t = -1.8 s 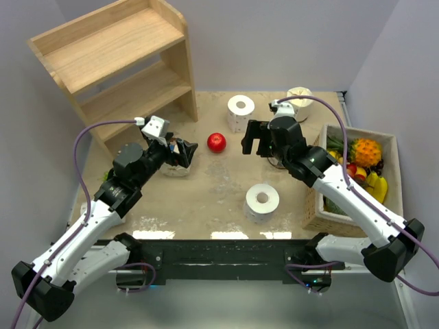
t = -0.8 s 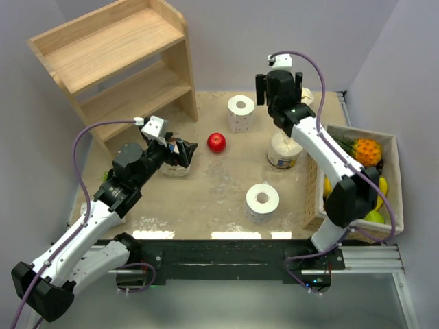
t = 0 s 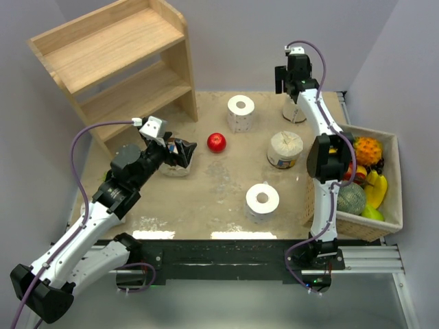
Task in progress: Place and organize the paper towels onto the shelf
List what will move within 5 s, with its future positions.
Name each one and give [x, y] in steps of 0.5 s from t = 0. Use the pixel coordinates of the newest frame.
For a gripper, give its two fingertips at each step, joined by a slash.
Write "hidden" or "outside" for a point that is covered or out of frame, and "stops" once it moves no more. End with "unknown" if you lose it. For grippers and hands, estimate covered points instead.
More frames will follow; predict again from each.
cream wrapped paper roll with brown base: [297, 105] [297, 105] [297, 105] [298, 105] [299, 104] [301, 104] [302, 104] [302, 104] [298, 103] [288, 101] [261, 130]
robot's left gripper: [172, 133]/[195, 143] [173, 133]/[196, 143] [172, 133]/[196, 143] [171, 133]/[195, 143] [173, 133]/[196, 144] [173, 133]/[196, 144] [173, 133]/[196, 144] [174, 134]/[197, 144] [174, 134]/[197, 144] [173, 133]/[196, 144] [151, 124]/[178, 130]
robot's right gripper: [283, 87]/[302, 85] [283, 89]/[302, 88] [281, 92]/[300, 88] [276, 94]/[293, 89] [278, 101]/[294, 95] [282, 104]/[299, 98] [285, 98]/[304, 92] [289, 101]/[304, 96] [290, 99]/[299, 96] [276, 95]/[285, 91] [240, 129]/[249, 124]

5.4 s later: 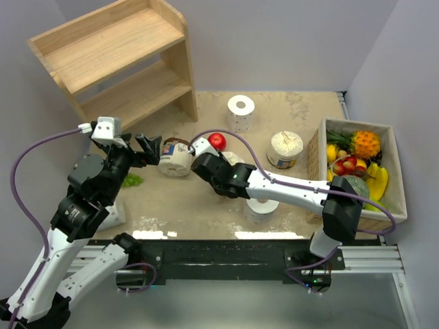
cream wrapped paper roll with brown base: [230, 171] [218, 184] [216, 188] [216, 188] [216, 188] [216, 188] [210, 167] [201, 133] [165, 64] [154, 45] [143, 26]
robot's left gripper: [132, 133]/[160, 135] [127, 138]/[157, 139] [149, 139]/[175, 144] [208, 167]/[227, 182] [218, 171]/[236, 186] [217, 184]/[231, 196] [219, 185]/[226, 192] [210, 133]/[218, 139] [175, 64]/[186, 67] [167, 39]/[177, 43] [153, 27]/[164, 30]
robot's right gripper: [216, 172]/[224, 166] [202, 188]/[217, 175] [216, 175]/[233, 164] [241, 173]/[261, 164] [252, 169]/[273, 162] stops

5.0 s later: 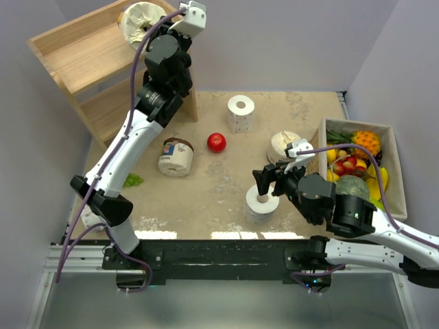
cream wrapped paper roll with brown base: [143, 26] [143, 21] [141, 23] [141, 24] [141, 25] [141, 25] [141, 23] [141, 19] stops
robot's left gripper: [154, 27]/[164, 30] [153, 20]/[165, 24] [141, 7]/[161, 13] outside/[153, 4] [106, 5]/[134, 10] [133, 33]/[156, 39] [144, 32]/[163, 37] [139, 23]/[157, 29] [138, 16]/[156, 21] [136, 27]/[160, 33] [135, 67]/[168, 81]
robot's right gripper: [254, 170]/[275, 162] [255, 168]/[277, 161] [257, 166]/[279, 159] [255, 167]/[277, 159] [254, 167]/[276, 160] [252, 167]/[274, 160] [254, 167]/[276, 159] [254, 167]/[276, 158] [251, 166]/[273, 158] [245, 167]/[267, 159] [260, 147]/[282, 143]

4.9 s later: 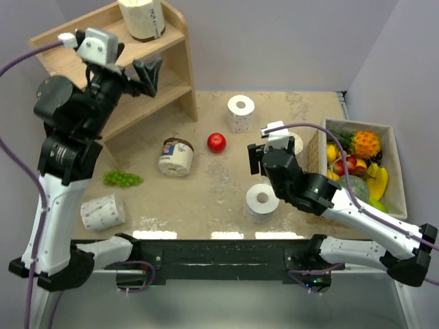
wrapped paper roll with blue and yellow label: [285, 149] [285, 149] [285, 149] [284, 150] [279, 150] [231, 163] [217, 175] stops
robot's left gripper: [126, 44]/[162, 58] [180, 124]/[200, 136] [187, 137]/[205, 149] [185, 136]/[205, 148] [182, 134]/[202, 145] [166, 129]/[190, 137] [144, 127]/[171, 130] [144, 128]/[172, 130] [196, 145]/[218, 159] [214, 161]/[232, 177] [218, 166]/[234, 181]
robot's right gripper: [255, 153]/[277, 148] [271, 143]/[291, 141] [271, 143]/[288, 141] [271, 144]/[284, 143] [267, 147]/[277, 145] [223, 162]/[232, 158] [203, 177]/[214, 171] [200, 170]/[220, 159] [243, 161]/[268, 153] [262, 156]/[287, 151] [265, 155]/[291, 150]

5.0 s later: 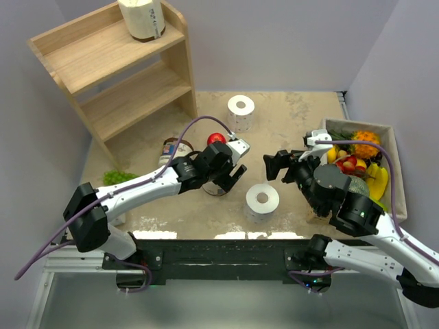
wrapped paper roll with blue and yellow label: [216, 175] [216, 175] [216, 175] [216, 173] [212, 154] [186, 102] [157, 75] [128, 49] [108, 30] stops
robot's left gripper: [218, 165]/[234, 181] [219, 170]/[232, 183] [220, 173]/[231, 183] [220, 174]/[227, 180] [214, 153]/[222, 160] [190, 95]/[201, 101] [142, 49]/[156, 54] [127, 31]/[141, 36] [108, 17]/[131, 24] [105, 15]/[131, 21] [126, 35]/[147, 41]
robot's right gripper: [264, 155]/[290, 150] [265, 156]/[291, 151] [267, 157]/[293, 152] [268, 157]/[295, 152] [267, 157]/[293, 153] [259, 161]/[285, 155] [258, 162]/[283, 155] [259, 163]/[285, 155] [257, 162]/[282, 155] [250, 165]/[275, 156] [247, 167]/[272, 157]

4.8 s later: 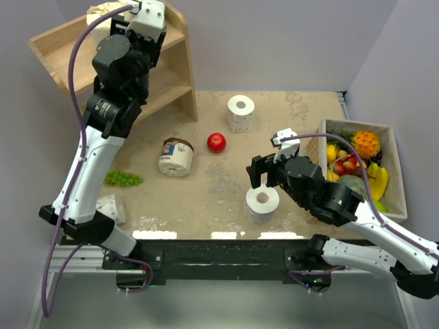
robot's left gripper: [123, 28]/[146, 34] [130, 43]/[147, 48] [115, 43]/[133, 48] [137, 64]/[163, 75] [159, 133]/[181, 138] [167, 170]/[182, 159] [174, 173]/[184, 160] [174, 171]/[182, 160] [175, 171]/[182, 161] [176, 166]/[181, 159] [176, 161]/[180, 158]

